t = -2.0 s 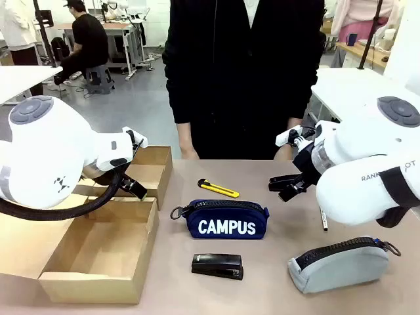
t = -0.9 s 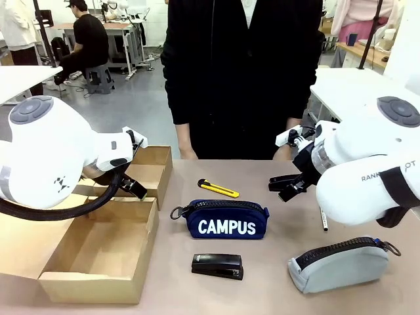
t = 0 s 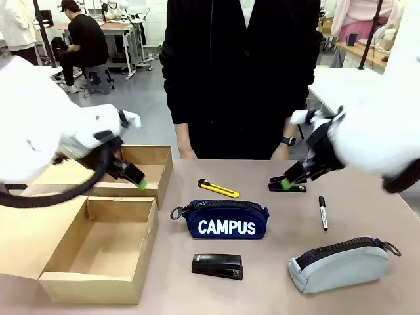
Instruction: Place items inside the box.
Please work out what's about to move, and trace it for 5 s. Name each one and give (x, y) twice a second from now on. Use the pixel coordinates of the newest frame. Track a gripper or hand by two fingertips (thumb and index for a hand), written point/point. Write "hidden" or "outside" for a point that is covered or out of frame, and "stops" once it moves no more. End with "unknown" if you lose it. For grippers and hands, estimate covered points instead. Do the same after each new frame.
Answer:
light grey pencil case: (341, 265) (341, 265) (341, 265) (341, 265) (341, 265) (341, 265) (327, 237) (292, 167) (238, 137) (187, 130) (129, 154)
hand on the left: (197, 164)/(192, 173) (196, 164)/(191, 173) (196, 164)/(191, 173) (197, 164)/(191, 173) (196, 164)/(191, 173) (193, 162)/(188, 172) (195, 157)/(190, 166) (209, 151)/(205, 157) (229, 128)/(232, 135) (177, 110)/(168, 117) (128, 140)/(112, 140)
hand on the right: (271, 163)/(277, 173) (270, 163)/(276, 173) (270, 164)/(276, 173) (272, 163)/(278, 172) (281, 158)/(284, 168) (305, 189)/(310, 203) (323, 217)/(334, 232) (301, 158)/(311, 161) (244, 126)/(234, 131) (244, 125)/(243, 134) (277, 163)/(282, 172)
robot's left gripper: (155, 189)/(131, 178) (72, 128)/(64, 133) outside outside stops
robot's right gripper: (310, 180)/(284, 187) (415, 138)/(398, 114) outside outside outside outside outside outside outside (388, 192)/(366, 183) (382, 193)/(362, 186)

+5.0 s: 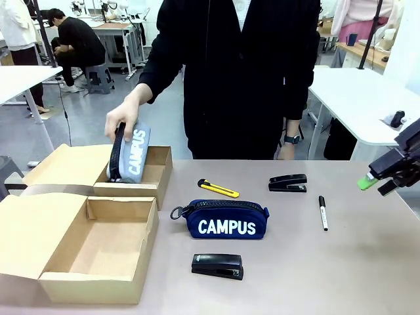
light grey pencil case: (129, 154) (130, 169) stops
black stapler: (287, 183) (287, 183) (287, 183) (287, 183) (287, 183) (289, 182) (293, 180) (296, 178) (319, 182) (358, 200) (364, 212)
yellow utility knife: (219, 188) (219, 188) (219, 188) (219, 188) (219, 188) (219, 188) (219, 188) (219, 188) (219, 188) (216, 176) (207, 159)
hand on the left: (128, 140)/(112, 140) (132, 162)/(118, 162) (136, 167)/(117, 170) (183, 143)/(180, 150) (174, 163)/(167, 171) (172, 162)/(167, 170) (190, 158)/(187, 165) (207, 153)/(207, 160) (221, 166)/(219, 172) (220, 177)/(214, 182) (205, 158)/(203, 166)
hand on the right: (277, 163)/(282, 172) (267, 163)/(272, 173) (266, 163)/(271, 173) (261, 163)/(267, 172) (258, 163)/(264, 172) (259, 163)/(265, 173) (261, 163)/(267, 173) (263, 163)/(269, 173) stops
robot's right gripper: (382, 193)/(362, 186) (341, 179)/(330, 185) (309, 166)/(304, 180) (295, 173)/(295, 188) (291, 178)/(292, 193) (294, 188)/(294, 194) (295, 188)/(296, 194) (296, 189)/(297, 194) (318, 177)/(315, 181) (373, 207)/(364, 209) (381, 224)/(370, 225)

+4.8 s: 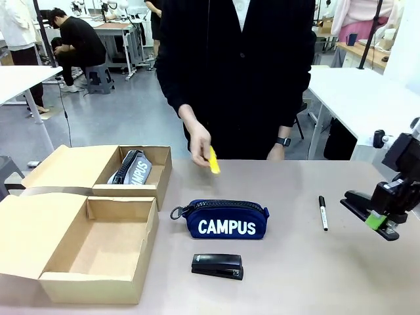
black stapler: (371, 215) (354, 209) (337, 203) (320, 198) (303, 192) (286, 187) (198, 186) (132, 195) (126, 213) (119, 232) (127, 251)
yellow utility knife: (211, 157) (200, 161) (188, 164) (176, 168) (164, 171) (153, 175) hidden hidden hidden hidden hidden
hand on the left: (208, 157)/(207, 165) (200, 159)/(198, 167) (192, 161)/(189, 169) (184, 162)/(181, 170) (176, 164)/(172, 172) (168, 165)/(163, 174) outside outside outside outside outside
hand on the right: (266, 164)/(272, 173) (264, 164)/(270, 173) (262, 164)/(267, 173) (260, 164)/(265, 173) (257, 164)/(263, 173) (255, 163)/(261, 173) (255, 163)/(261, 173) (256, 163)/(262, 173) outside outside (282, 176)/(293, 184)
robot's right gripper: (382, 223)/(371, 224) (378, 223)/(368, 223) (357, 221)/(343, 217) (357, 221)/(343, 217) (348, 224)/(332, 218) (312, 204)/(297, 199) (188, 180)/(172, 176) (129, 206)/(113, 204) (121, 232)/(104, 233) (137, 232)/(100, 234) (136, 233)/(100, 234)

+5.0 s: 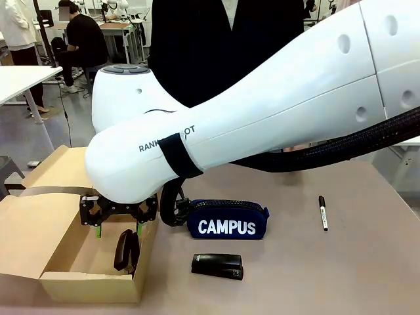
black stapler: (127, 251) (115, 256) stops
white marker with black cap: (323, 213) (323, 213) (318, 199) (251, 155) (183, 142) (156, 165) (157, 178) stops
hand on the left: outside outside outside (219, 137)/(228, 151) (181, 140)/(182, 150) (156, 158)/(147, 166) (164, 156)/(150, 164) (177, 158)/(167, 166) outside outside (180, 165)/(174, 175)
hand on the right: (282, 176)/(293, 184) (306, 196)/(317, 211) (308, 183)/(314, 199) (250, 140)/(247, 153) (240, 133)/(239, 142) (260, 153)/(265, 161) (265, 162)/(271, 171) (258, 161)/(264, 171) (257, 162)/(263, 172) (256, 162)/(261, 169) (248, 157)/(253, 162)
robot's right gripper: (136, 233)/(100, 234) (140, 229)/(97, 231) (158, 218)/(111, 224) (285, 224)/(238, 230) (301, 219)/(255, 223) (411, 191)/(399, 177) outside outside outside outside outside

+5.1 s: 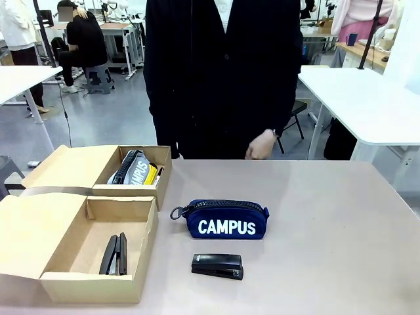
black stapler: (217, 266) (217, 266) (217, 266) (217, 237) (220, 153) (193, 142) (167, 155) (152, 173) stops
hand on the left: (180, 165)/(174, 175) (179, 161)/(174, 170) (178, 159)/(173, 166) (181, 157)/(175, 162) (195, 137)/(194, 142) (186, 132)/(180, 139) (172, 148)/(160, 152) (166, 166)/(153, 167) (177, 162)/(168, 168) (183, 159)/(177, 168) outside
hand on the right: (247, 156)/(251, 160) (228, 194)/(230, 205) (219, 232)/(217, 249) (223, 227)/(218, 246) (224, 142)/(219, 158) (231, 138)/(228, 152) (253, 150)/(255, 161) (273, 163)/(278, 173) outside outside outside
robot's right gripper: outside (400, 202)/outside (388, 181)/(412, 208) (382, 179)/(404, 207) (382, 179)/(404, 207) (313, 169)/(326, 196) (226, 179)/(233, 203) (223, 183)/(231, 206) (225, 201)/(227, 222) (229, 211)/(228, 230) (229, 224)/(229, 226)

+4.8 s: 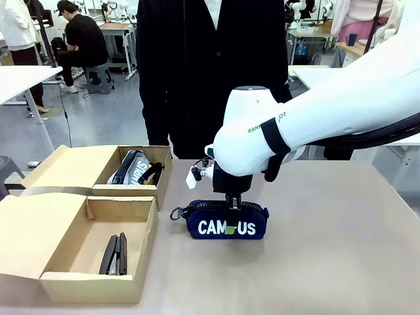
navy CAMPUS pencil case: (226, 219) (228, 222) (229, 225) (256, 213) (295, 201) (294, 204) (287, 222) (219, 223) (151, 224) (153, 211) (171, 194)
cardboard box with hinged lid: (104, 173) (104, 173) (104, 173) (104, 173) (104, 173) (104, 169) (131, 159) (132, 166) (132, 172) stops
hand on the left: outside outside outside (160, 153)/(153, 158) (116, 134)/(117, 140) (100, 127)/(101, 138) (114, 105)/(120, 120) (131, 123)/(137, 132) (149, 140)/(154, 143) outside outside
hand on the right: outside outside outside outside (108, 150)/(101, 167) (71, 163)/(69, 182) (108, 146)/(94, 165) (135, 155)/(126, 175) (163, 164)/(158, 186) outside outside
robot's right gripper: (229, 224)/(229, 226) (229, 222)/(229, 229) (232, 228)/(232, 229) (252, 215)/(251, 216) (299, 199)/(297, 200) (292, 202)/(290, 202) (283, 215)/(280, 215) (233, 206)/(229, 206) (145, 203)/(141, 203) (117, 204)/(114, 205) (164, 184)/(161, 183)

